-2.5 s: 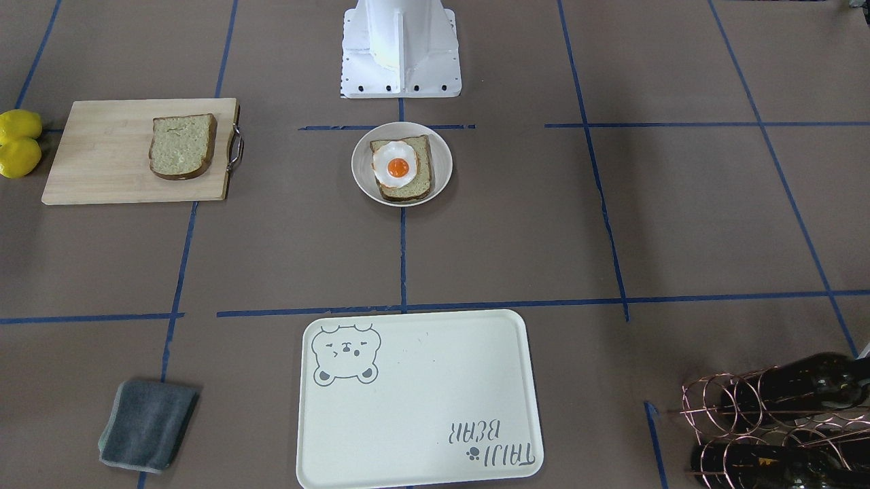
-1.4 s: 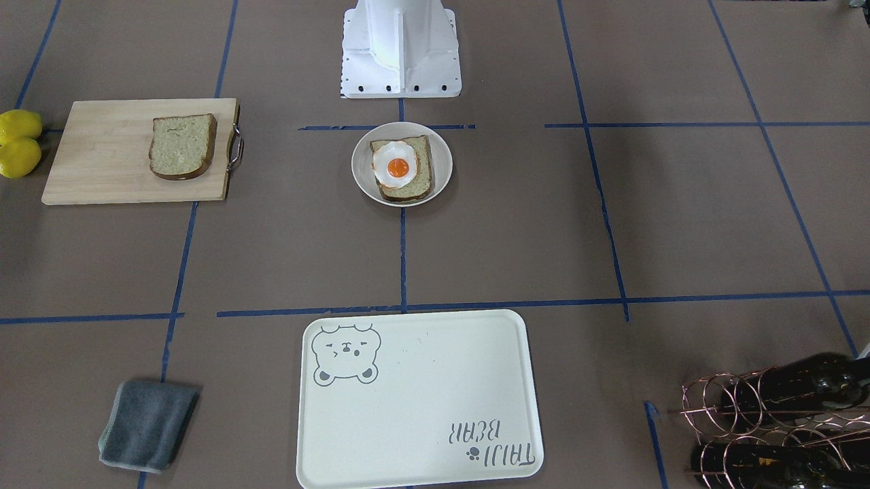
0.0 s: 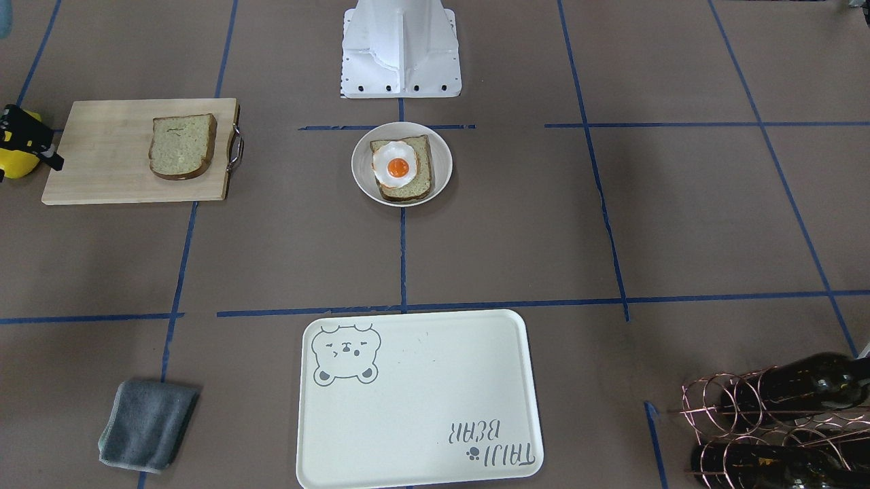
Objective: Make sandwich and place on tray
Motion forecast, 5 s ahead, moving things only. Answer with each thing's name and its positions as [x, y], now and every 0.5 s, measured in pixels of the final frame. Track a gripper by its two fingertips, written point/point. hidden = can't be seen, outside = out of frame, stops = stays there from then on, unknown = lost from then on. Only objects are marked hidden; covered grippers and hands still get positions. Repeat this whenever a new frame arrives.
plain bread slice: [182, 145] [182, 145] [182, 145] [182, 145] [182, 145] [182, 145] [182, 145] [181, 144] [188, 142] [225, 141] [281, 141]
robot's right gripper: [61, 166]/[6, 176] [135, 155]/[86, 163] [153, 153]/[110, 158] [152, 152]/[117, 157] [163, 152]/[136, 156] [165, 152]/[144, 156] [166, 153]/[148, 155] [159, 154]/[156, 155] [164, 150]/[161, 151] [187, 140]/[184, 141] [258, 146]/[255, 147]

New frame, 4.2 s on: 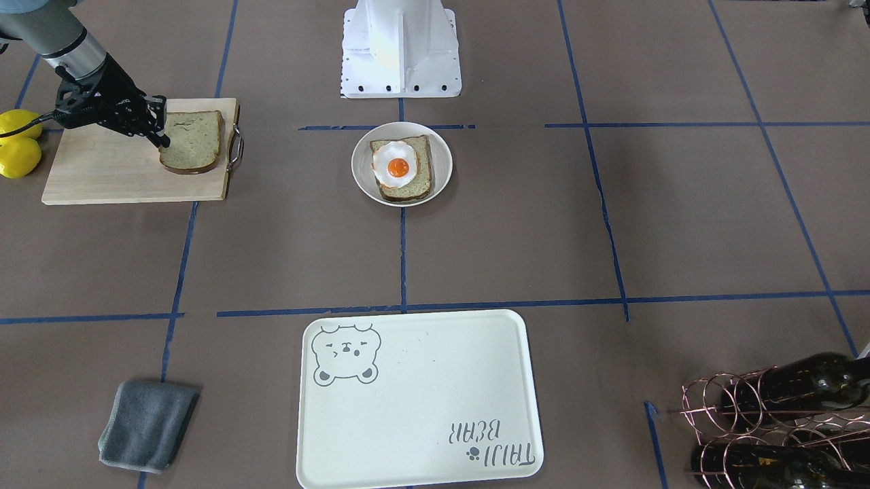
plain bread slice: [192, 141] [248, 141] [309, 144] [378, 153] [404, 158] stops
robot's left gripper: outside outside outside outside outside outside outside outside [765, 205]/[713, 193] [598, 177]/[552, 168] [502, 155]/[459, 150]
robot's right gripper: [170, 146]/[167, 147] [212, 141]/[210, 141] [298, 151]/[295, 152] [375, 160]/[372, 160] [383, 165]/[380, 166] [385, 166]/[378, 167] [383, 165]/[343, 172] [313, 195]/[261, 204] [148, 216]/[88, 232] outside outside

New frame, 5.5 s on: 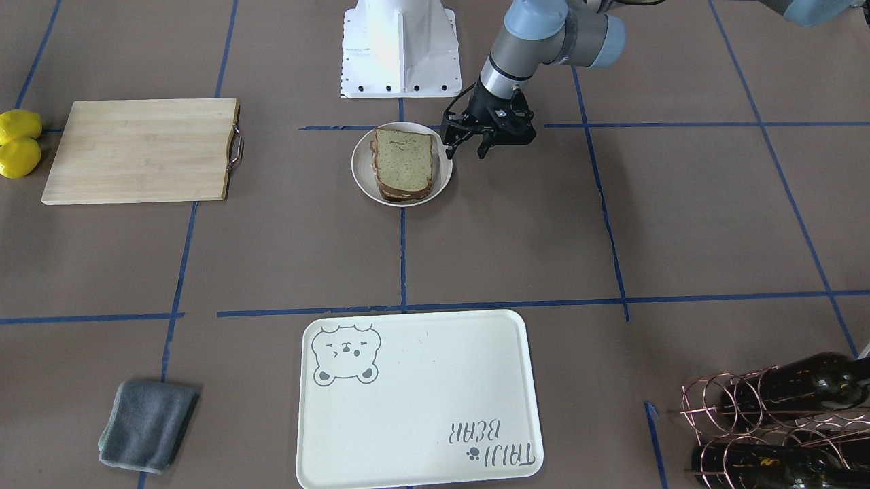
plain bread slice: [404, 162] [404, 162] [404, 162] [404, 162] [404, 162] [404, 162] [402, 164] [402, 169] [406, 183] [410, 196] [406, 247]
round white plate: [402, 164] [402, 164] [402, 164] [402, 164] [402, 164] [402, 164] [401, 166] [401, 171] [405, 187] [409, 202] [407, 252]
egg-topped bread slice: [404, 168] [404, 168] [404, 168] [404, 168] [404, 168] [404, 168] [402, 170] [402, 175] [406, 190] [411, 205] [408, 255]
robot's left gripper: [481, 157]/[446, 157] [465, 161]/[445, 161] [458, 166]/[439, 166] [454, 169]/[441, 169] [450, 169]/[443, 169] [450, 168]/[442, 168] [449, 167]/[442, 166] [445, 164]/[443, 164] [438, 159]/[437, 159] [458, 190]/[456, 189] [472, 246]/[470, 246]

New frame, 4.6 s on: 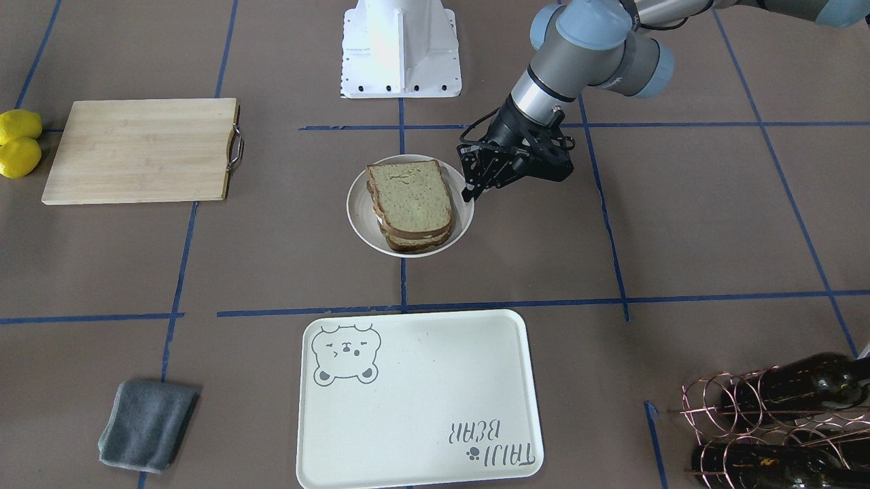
plain bread slice: [411, 200] [405, 263] [399, 326] [400, 366] [411, 382] [421, 399] stops
round white plate: [411, 206] [405, 268] [400, 329] [401, 368] [410, 384] [418, 399] stops
egg-topped bread slice: [412, 209] [406, 271] [401, 333] [402, 372] [411, 387] [420, 401] stops
robot's left gripper: [465, 201]/[463, 201] [471, 263]/[469, 263] [458, 324]/[456, 324] [471, 369]/[468, 369] [479, 383]/[476, 383] [490, 385]/[462, 386] [492, 377]/[442, 376] [529, 316]/[479, 307] [630, 246]/[576, 230] [815, 216]/[754, 203] outside/[869, 168]

